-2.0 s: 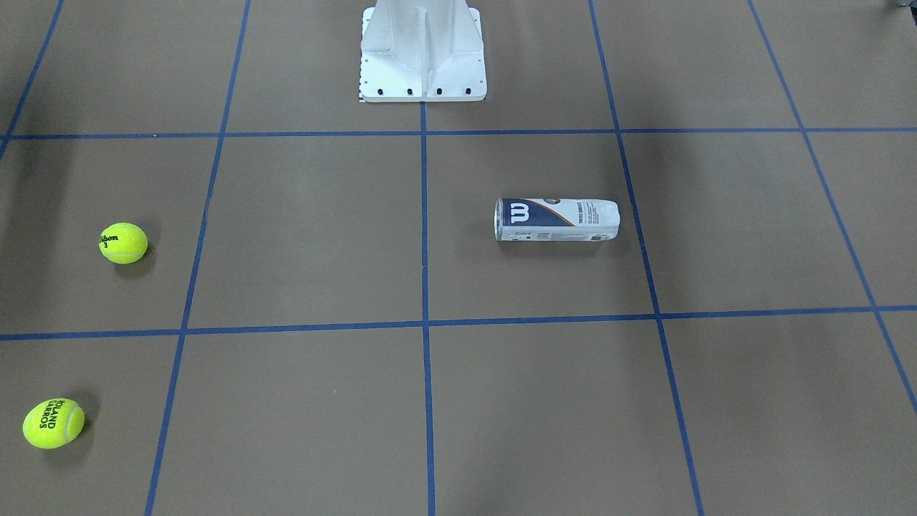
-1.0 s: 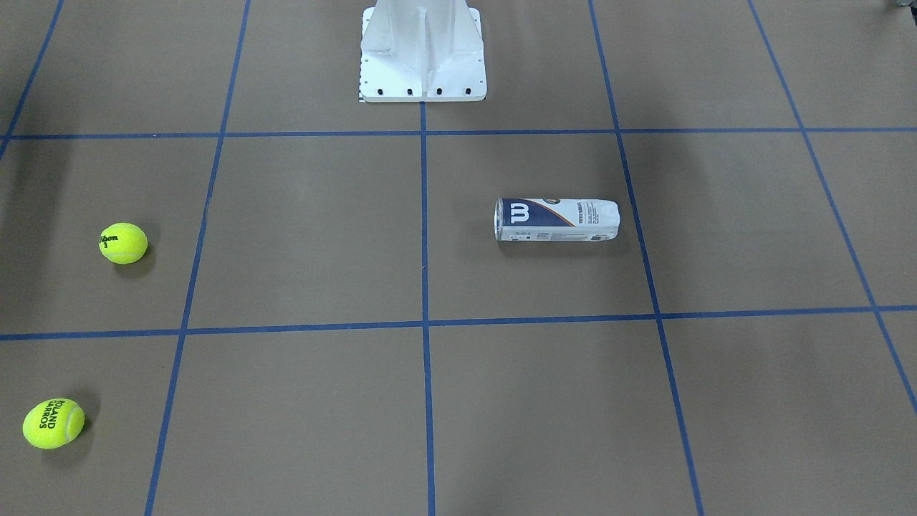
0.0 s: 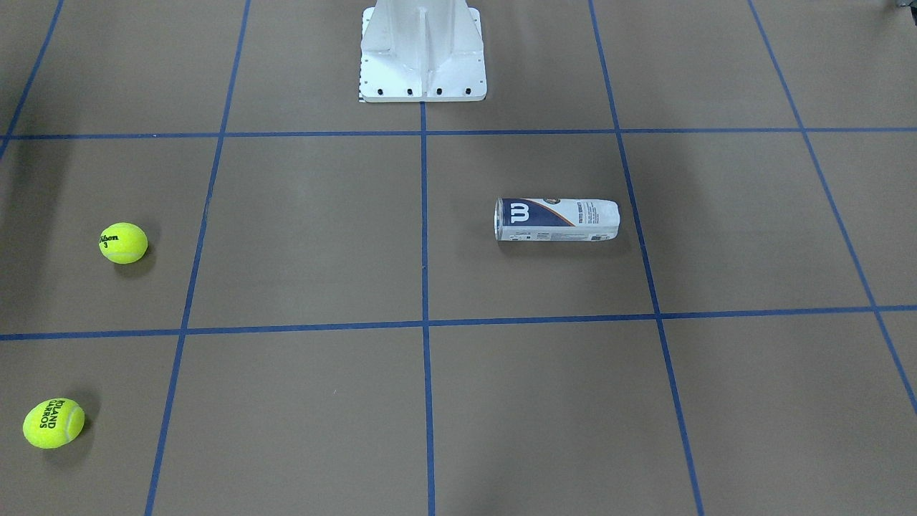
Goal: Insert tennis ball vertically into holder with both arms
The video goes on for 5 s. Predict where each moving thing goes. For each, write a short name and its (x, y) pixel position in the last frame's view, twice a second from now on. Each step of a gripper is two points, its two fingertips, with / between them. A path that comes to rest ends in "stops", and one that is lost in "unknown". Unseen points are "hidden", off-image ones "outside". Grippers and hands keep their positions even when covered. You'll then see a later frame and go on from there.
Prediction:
robot's left gripper: outside (830, 289)/(764, 242) (636, 265)/(593, 210) (537, 229)/(520, 177) (529, 229)/(522, 181) (513, 227)/(509, 184) (506, 223)/(504, 182) (505, 229)/(503, 189) (501, 238)/(499, 198) (503, 243)/(501, 203) (503, 242)/(501, 207)

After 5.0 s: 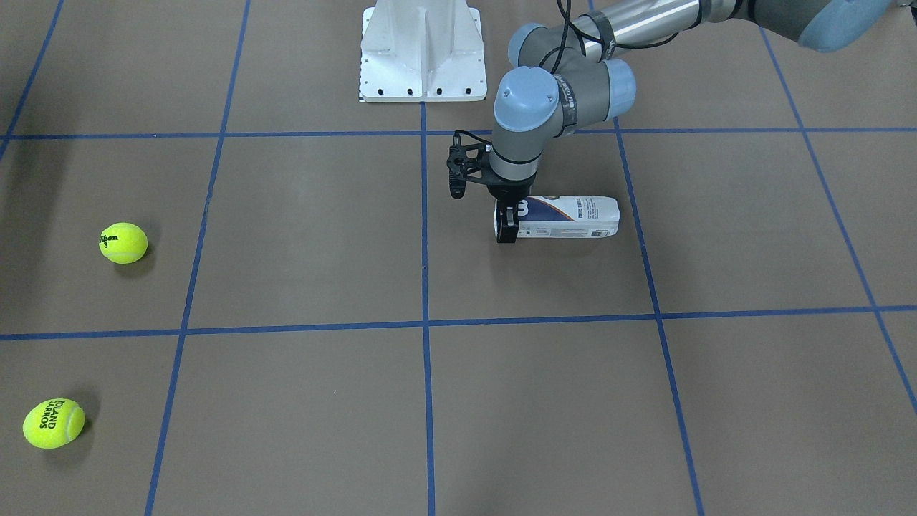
clear tennis ball can: (557, 216) (543, 206) (482, 181) (419, 158) (384, 159) (375, 174) (396, 208) (414, 235) stops
robot's left gripper: (503, 242)/(501, 206) (489, 229)/(489, 196) (430, 195)/(428, 162) (362, 156)/(356, 119) (336, 143)/(323, 102) (353, 183)/(330, 140) (390, 231)/(365, 190) (410, 240)/(385, 198) stops
robot's right gripper: outside outside outside outside outside outside outside outside outside (104, 235)/(49, 235) (137, 234)/(84, 234)

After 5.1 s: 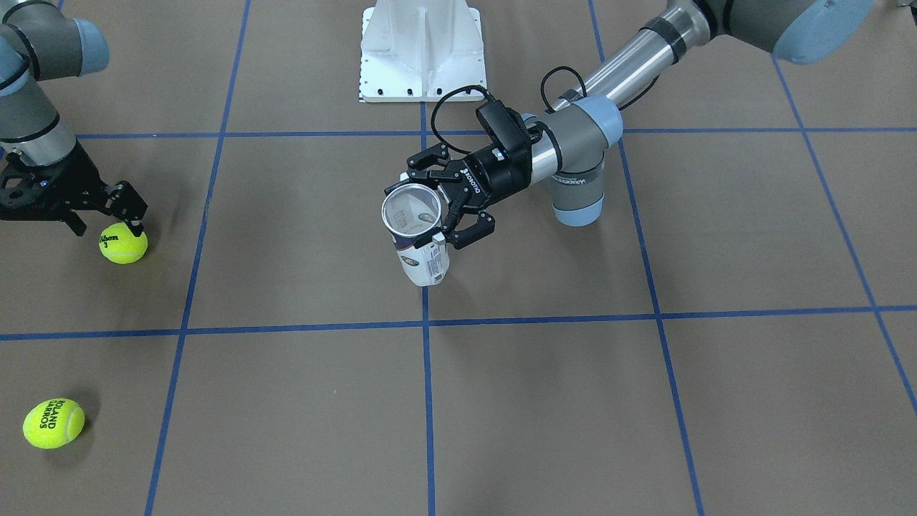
yellow Wilson tennis ball: (123, 242) (130, 244) (136, 246) (142, 248) (184, 236) (232, 221) (279, 207) (346, 179) (397, 212) (415, 253) (415, 253)
robot's right gripper: (140, 235)/(87, 234) (147, 239)/(94, 237) (148, 241)/(106, 240) (164, 245)/(128, 245) (190, 249)/(154, 253) (232, 248)/(193, 252) (297, 212)/(255, 211) (383, 167)/(338, 165) (428, 169)/(374, 164) (441, 182)/(381, 175) (417, 191)/(351, 185)

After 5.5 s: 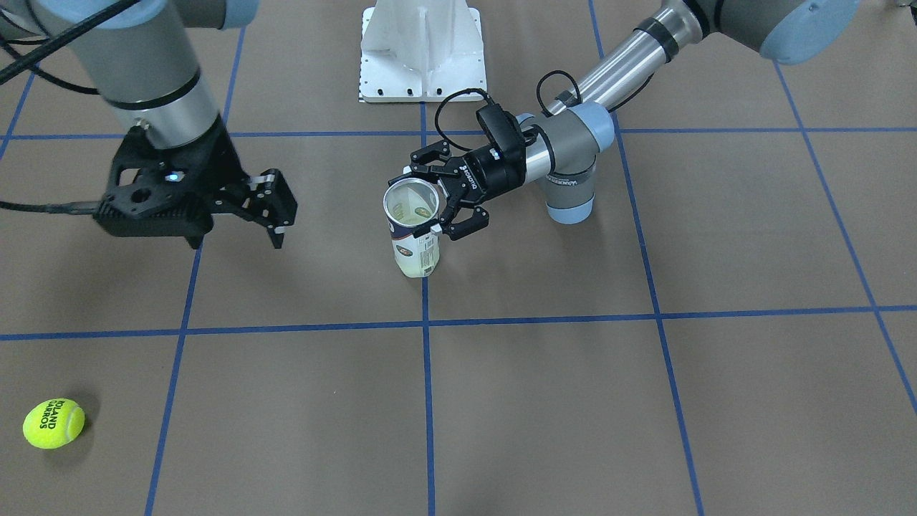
yellow Roland Garros tennis ball: (53, 423) (53, 423) (53, 423) (53, 423) (54, 423) (56, 423) (71, 418) (101, 386) (197, 313) (299, 239) (397, 170)
robot's right gripper: (275, 247)/(201, 247) (134, 352)/(59, 362) (77, 399)/(10, 410) (78, 401)/(12, 411) (83, 412)/(15, 422) (92, 411)/(27, 420) (89, 417)/(41, 423) (132, 380)/(86, 383) (213, 270)/(167, 269) (355, 208)/(312, 204) (427, 172)/(384, 166)

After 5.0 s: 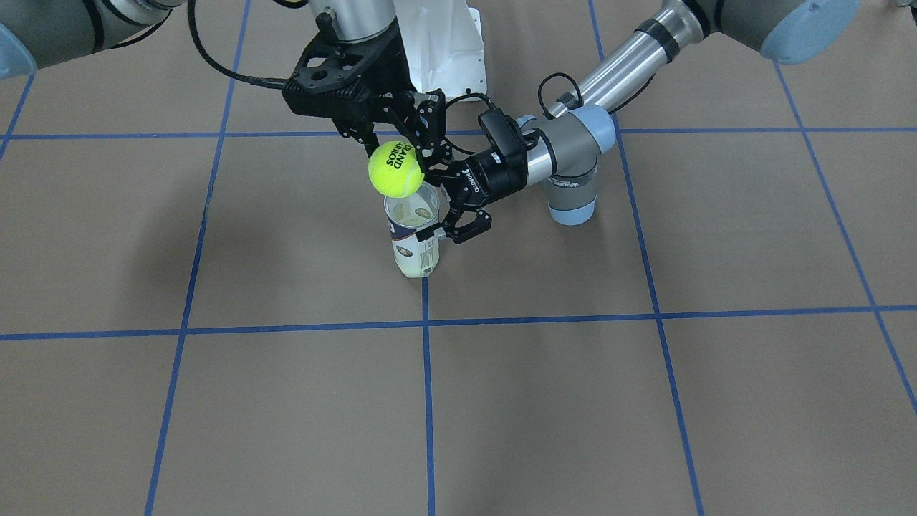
yellow Roland Garros tennis ball: (397, 169) (408, 185) (413, 201) (413, 216) (413, 226) stops
robot's left gripper: (416, 236)/(394, 193) (415, 236)/(394, 193) (415, 236)/(394, 193) (415, 236)/(393, 192) (412, 228)/(389, 182) (414, 215)/(389, 165) (504, 270)/(466, 222) (658, 342)/(605, 298) (857, 366)/(788, 324) outside outside
robot's right gripper: (426, 172)/(382, 166) (436, 174)/(393, 168) (446, 169)/(385, 161) (429, 177)/(365, 172) (286, 233)/(212, 230) (63, 275)/outside outside outside outside outside outside

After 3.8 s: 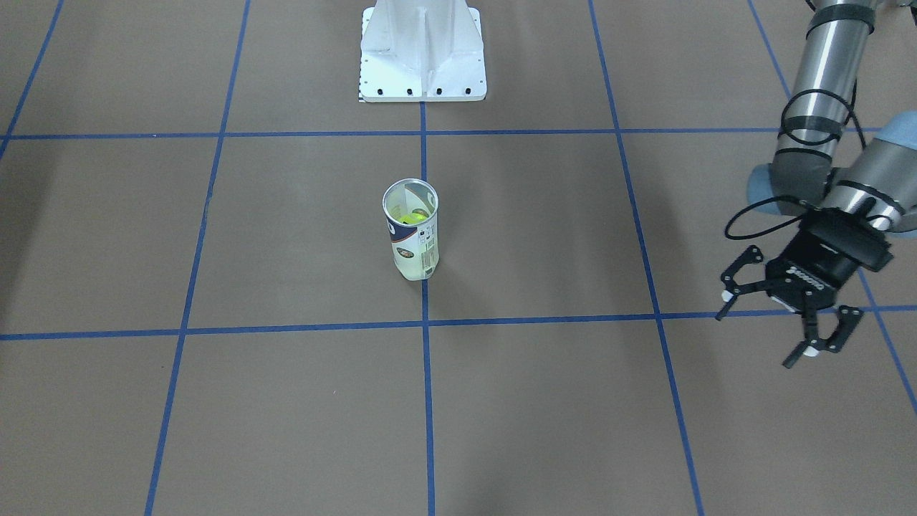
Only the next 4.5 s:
robot's left gripper: (782, 364)/(720, 321) outside/(909, 312) outside outside outside outside outside stops

